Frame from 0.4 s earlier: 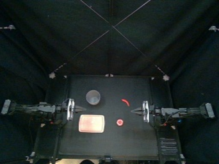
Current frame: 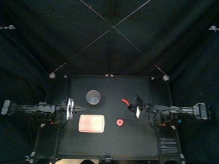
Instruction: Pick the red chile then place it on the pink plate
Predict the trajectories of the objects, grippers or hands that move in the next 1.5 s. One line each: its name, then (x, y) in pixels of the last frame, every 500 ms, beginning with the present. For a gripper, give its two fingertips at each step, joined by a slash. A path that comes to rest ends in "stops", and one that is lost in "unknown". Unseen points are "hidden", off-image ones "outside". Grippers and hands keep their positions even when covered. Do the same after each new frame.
robot's right gripper: (125, 109)/(125, 109) (123, 106)/(125, 103) (122, 107)/(126, 102) (122, 106)/(126, 101)

